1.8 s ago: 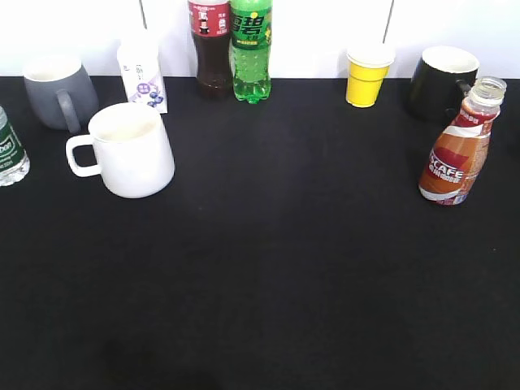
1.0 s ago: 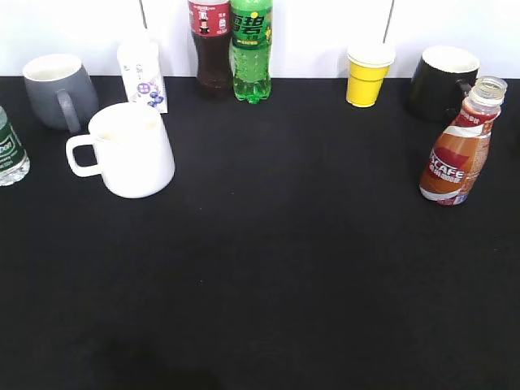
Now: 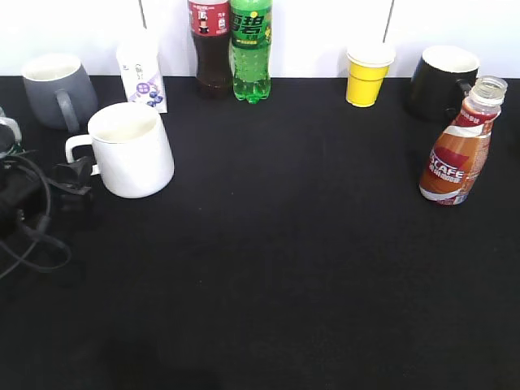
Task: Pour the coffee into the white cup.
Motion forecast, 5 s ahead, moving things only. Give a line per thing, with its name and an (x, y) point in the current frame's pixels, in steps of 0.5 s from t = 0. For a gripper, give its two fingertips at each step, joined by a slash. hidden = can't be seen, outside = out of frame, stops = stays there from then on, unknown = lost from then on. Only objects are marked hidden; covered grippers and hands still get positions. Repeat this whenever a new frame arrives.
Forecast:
white mug: (128, 150) (138, 142) (149, 134) (183, 125) (184, 124) (183, 126) (183, 129) (230, 131) (291, 132) (353, 134) (370, 135)
Nescafe coffee bottle: (461, 146) (461, 146) (461, 146) (461, 146) (461, 146) (461, 146) (463, 146) (468, 113) (473, 71) (479, 28) (480, 16)
robot's left gripper: (39, 161)/(83, 165) (54, 145)/(90, 146) (102, 130)/(107, 131) (160, 86)/(164, 88) (159, 86)/(163, 88) (159, 86)/(163, 88) (159, 88)/(163, 91) (164, 93)/(169, 95) (313, 88)/(317, 91) (341, 80)/(346, 83) (342, 81)/(347, 84)
robot's right gripper: outside outside outside outside outside (452, 182)/(505, 179) (426, 151)/(467, 148) (435, 165)/(473, 161) (432, 33)/outside (434, 29)/outside (437, 29)/outside

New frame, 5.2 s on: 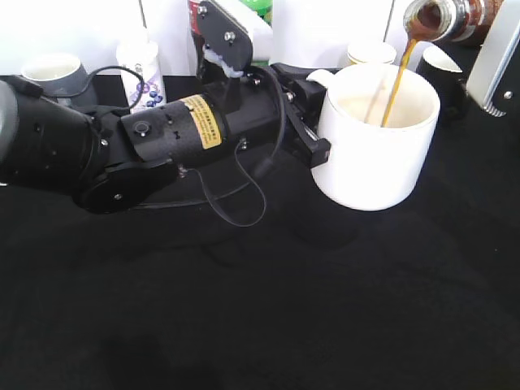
white mug: (370, 136) (371, 137) (371, 139) (370, 140) (372, 138) (372, 137) (367, 124) (259, 110) (180, 140) (162, 144) (158, 143)
Nescafe coffee bottle: (480, 15) (479, 15) (478, 15) (478, 15) (477, 16) (475, 19) (467, 18) (461, 16) (461, 21) (457, 32) (449, 69)
robot's left gripper: (342, 79)/(347, 83) (343, 80)/(348, 84) (343, 80)/(348, 84) (343, 81)/(349, 84) (343, 81)/(348, 84) (344, 81)/(348, 84) (343, 80)/(348, 83) (216, 77)/(221, 79) (135, 121)/(139, 121) (111, 137)/(124, 138) (81, 155)/(111, 159)
robot's right gripper: (437, 28)/outside (438, 28)/outside (439, 28)/outside (439, 28)/outside (439, 28)/outside (442, 29)/outside (433, 44)/outside (412, 34)/outside (412, 33)/outside (410, 36)/outside (430, 3)/outside

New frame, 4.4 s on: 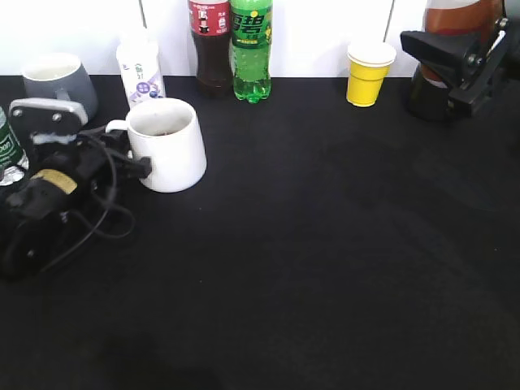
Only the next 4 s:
Nescafe coffee bottle: (460, 22) (451, 59) (443, 96) (438, 116) stops
robot's left gripper: (121, 130)/(127, 131) (93, 150)/(118, 153) (34, 121)/(70, 130) (44, 122)/(78, 132) (54, 173)/(87, 180) outside outside stops
robot's right gripper: (410, 36)/outside (428, 5)/outside (412, 86)/(448, 78) (407, 123)/(447, 117) (432, 156)/(481, 149) (493, 120)/outside outside outside outside

